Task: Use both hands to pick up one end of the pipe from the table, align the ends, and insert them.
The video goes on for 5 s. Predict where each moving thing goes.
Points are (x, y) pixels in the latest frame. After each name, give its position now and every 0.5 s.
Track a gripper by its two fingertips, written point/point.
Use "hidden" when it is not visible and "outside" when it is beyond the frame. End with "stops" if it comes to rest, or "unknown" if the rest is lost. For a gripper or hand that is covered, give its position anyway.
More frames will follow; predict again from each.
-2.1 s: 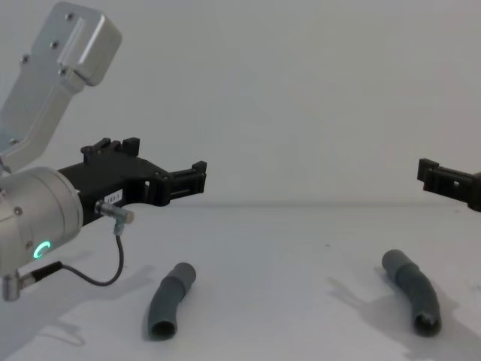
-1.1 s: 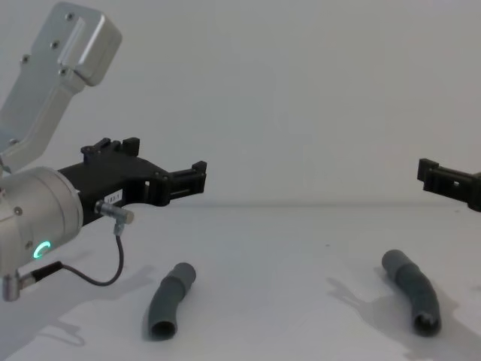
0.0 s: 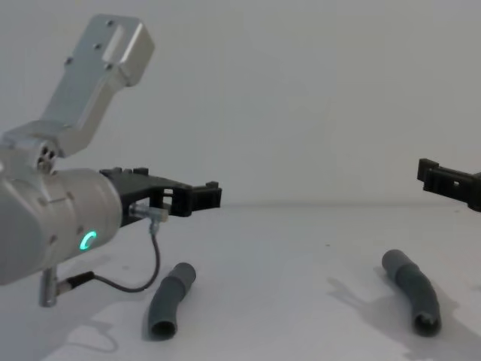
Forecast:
gray hose with white connector: (171, 299) (171, 299) (171, 299) (171, 299) (171, 299) (170, 302) (170, 306) (173, 304) (191, 275) (208, 227) (222, 199)
left gripper: (141, 177)/(214, 193) (138, 205)/(211, 218) (135, 234)/(208, 244) (139, 251)/(210, 260) (143, 267)/(212, 276) (152, 278)/(209, 285) (161, 286)/(205, 292) (173, 289)/(204, 293) (193, 260)/(220, 266) (216, 212)/(237, 221) (228, 183)/(250, 196)

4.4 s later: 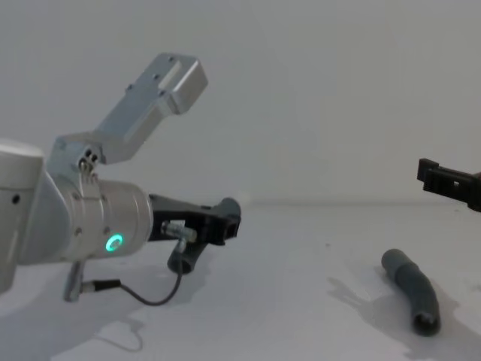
gray hose with white connector: (205, 233) (221, 202) (224, 191) (222, 186) (205, 193) (191, 200) stops
left gripper: (213, 219)/(234, 226) (227, 185)/(250, 198) (232, 174)/(254, 190) (233, 170)/(250, 189) (222, 178)/(228, 200) (210, 186)/(211, 207) (210, 189)/(211, 210) stops
right gripper: (425, 169)/(479, 154) (425, 169)/(479, 154) (425, 169)/(479, 154) (425, 169)/(479, 154) (425, 169)/(479, 154) (425, 169)/(479, 154) (424, 167)/(479, 154) (416, 165)/(479, 160) (401, 192)/(473, 191) (395, 224)/(466, 219) (389, 246)/(458, 236)

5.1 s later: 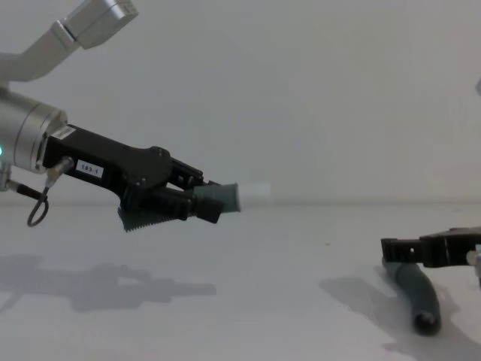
gray hose with gray socket: (415, 291) (415, 291) (415, 291) (415, 290) (417, 287) (419, 284) (415, 268) (402, 233) (392, 203) (387, 187) (390, 183)
right gripper: (388, 250)/(457, 238) (383, 255)/(453, 247) (381, 263)/(450, 255) (381, 274)/(446, 266) (389, 274)/(437, 267) (396, 275)/(427, 268) (395, 261)/(416, 254) (381, 226)/(403, 217) (369, 201)/(388, 186) (367, 190)/(377, 170) (374, 191)/(377, 165)

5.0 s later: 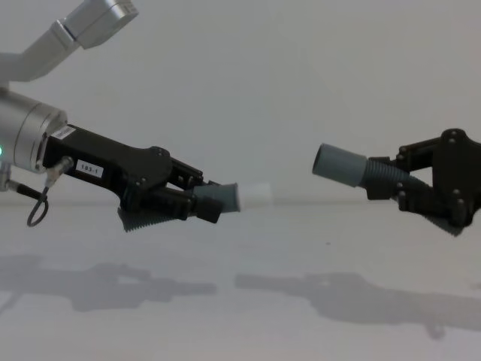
gray hose with white connector: (192, 203) (192, 203) (192, 203) (192, 203) (192, 203) (193, 203) (198, 201) (204, 200) stops
gray hose with gray socket: (390, 183) (398, 192) (402, 205) (401, 206) (398, 205) (384, 199) (376, 198) (375, 197) (372, 199) (370, 200) (367, 201)
left gripper: (211, 190)/(212, 211) (211, 190)/(212, 211) (211, 190)/(212, 211) (211, 190)/(212, 211) (211, 190)/(212, 211) (212, 189)/(213, 211) (217, 187)/(217, 209) (223, 187)/(223, 208) stops
right gripper: (374, 191)/(377, 165) (387, 205)/(384, 174) (394, 220)/(384, 185) (393, 220)/(383, 186) (389, 218)/(379, 186) (375, 212)/(366, 182) (367, 210)/(358, 180) (366, 209)/(357, 181) (364, 211)/(355, 182) (362, 212)/(353, 184) (359, 213)/(350, 185)

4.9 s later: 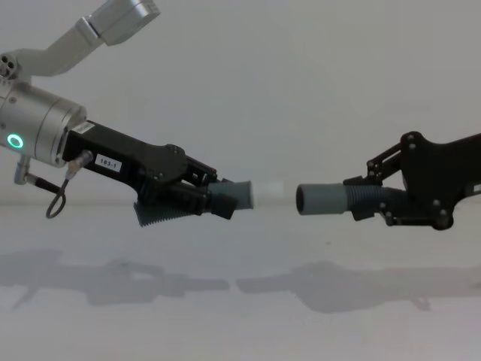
gray hose with gray socket: (368, 201) (363, 200) (358, 199) (357, 198) (356, 197) (356, 197) (356, 196) (355, 197) (352, 199) (348, 199) (344, 199)
right gripper: (360, 213)/(351, 185) (355, 212)/(346, 184) (351, 210)/(342, 183) (349, 209)/(341, 182) (348, 209)/(340, 182) (347, 208)/(339, 181) (348, 208)/(340, 180) (347, 209)/(338, 182) (344, 212)/(336, 184) (340, 211)/(332, 184) (337, 211)/(328, 183)

